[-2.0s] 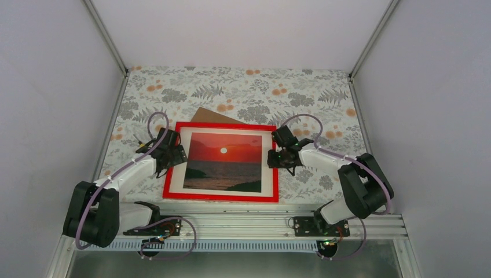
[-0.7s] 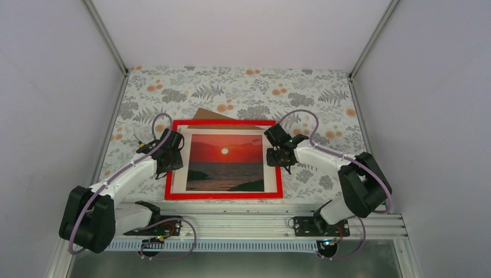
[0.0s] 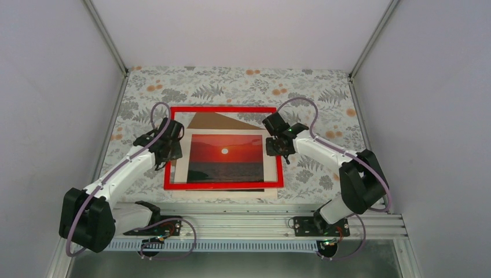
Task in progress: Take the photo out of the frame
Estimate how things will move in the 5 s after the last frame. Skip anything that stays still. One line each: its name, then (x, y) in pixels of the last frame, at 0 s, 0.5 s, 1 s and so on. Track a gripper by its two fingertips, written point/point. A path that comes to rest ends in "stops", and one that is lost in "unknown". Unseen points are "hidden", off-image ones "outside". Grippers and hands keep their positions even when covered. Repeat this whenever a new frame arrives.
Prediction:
red picture frame: (224, 147) (226, 146) (240, 118) (245, 101) (242, 92) stops
robot's left gripper: (167, 152)/(173, 151) (171, 152)/(176, 151) (189, 123)/(193, 123) (198, 108)/(202, 107) (195, 100)/(198, 99) (195, 95)/(198, 95) (193, 96)/(201, 95) (179, 101)/(197, 97) (189, 139)/(211, 138) (216, 162)/(238, 167) (221, 169)/(243, 174)
robot's right gripper: (273, 150)/(277, 149) (275, 148)/(278, 148) (288, 120)/(291, 120) (289, 108)/(292, 108) (280, 105)/(289, 106) (278, 118)/(289, 120) (272, 131)/(285, 133) (269, 143)/(282, 144) (264, 161)/(278, 162) (259, 166)/(273, 167) (258, 164)/(271, 166)

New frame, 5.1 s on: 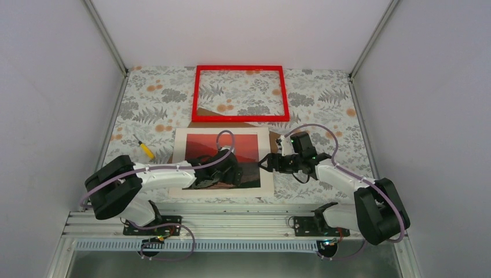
cream mat border: (222, 160) (221, 160) (221, 160) (221, 160) (221, 160) (221, 160) (221, 160) (220, 160) (220, 160) (224, 160) (232, 158)
robot's left gripper: (220, 168)/(241, 173) (214, 164)/(236, 166) (215, 157)/(236, 158) (209, 161)/(230, 163) (206, 166)/(227, 167) (207, 165)/(228, 166) (208, 164)/(230, 165) (212, 162)/(233, 162) (170, 164)/(191, 156) (168, 166)/(189, 157) (184, 165)/(206, 159)
robot's right gripper: (258, 164)/(271, 166) (259, 164)/(272, 165) (259, 167)/(273, 168) (262, 176)/(275, 178) (258, 178)/(271, 180) (259, 178)/(271, 180) (258, 176)/(270, 179) (260, 163)/(273, 166) (260, 165)/(278, 166) stops

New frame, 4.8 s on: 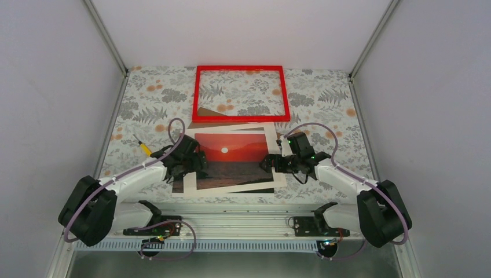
sunset photo: (223, 160) (223, 160) (226, 159) (232, 158) (238, 157) (238, 157) (238, 157) (239, 157) stops
cream mat border: (232, 158) (232, 158) (235, 157) (243, 156) (250, 154) (251, 153) (251, 153) stops
brown backing board: (226, 148) (226, 148) (228, 148) (232, 147) (235, 146) (236, 146) (236, 146) (237, 146) (237, 146) (238, 145) (241, 143)
robot's left gripper: (184, 167)/(205, 160) (177, 168)/(200, 162) (179, 171)/(201, 165) (195, 169)/(217, 166) (209, 165)/(231, 164) (186, 165)/(207, 159) (181, 170)/(197, 161) (191, 167)/(205, 159) (195, 170)/(207, 163) (199, 170)/(206, 165) (202, 163)/(207, 159)

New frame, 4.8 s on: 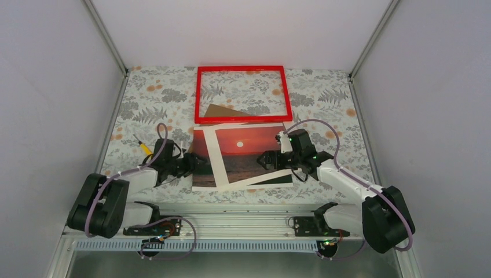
sunset photo: (241, 155) (243, 154) (239, 155) (223, 154) (197, 147) (183, 133) (176, 120) (188, 108) (241, 104) (262, 125) (257, 152)
robot's left gripper: (200, 166)/(206, 161) (203, 161)/(205, 160) (200, 160)/(200, 160) (184, 150)/(184, 150) (166, 136)/(166, 136) (144, 121)/(144, 121) (144, 105)/(144, 105) (176, 85)/(176, 85) (244, 82)/(244, 82) (243, 113)/(243, 113) (224, 146)/(224, 146)
robot's right gripper: (257, 160)/(275, 160) (257, 160)/(274, 160) (257, 161)/(274, 160) (256, 160)/(273, 160) (256, 160)/(273, 159) (256, 160)/(273, 159) (256, 159)/(273, 158) (261, 154)/(279, 153) (281, 136)/(302, 137) (291, 132)/(314, 135) (290, 133)/(312, 135)

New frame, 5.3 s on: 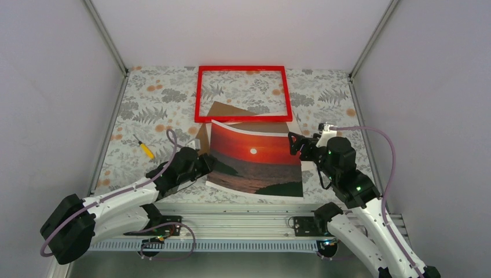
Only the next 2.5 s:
robot's left gripper: (216, 159)/(216, 159) (208, 169)/(211, 167) (190, 169)/(205, 159) (143, 139)/(161, 126) (116, 145)/(139, 136) (117, 144)/(141, 135)
robot's right gripper: (289, 133)/(312, 136) (289, 134)/(311, 136) (287, 131)/(310, 134) (312, 119)/(337, 127) (328, 126)/(354, 132) (325, 127)/(351, 133)

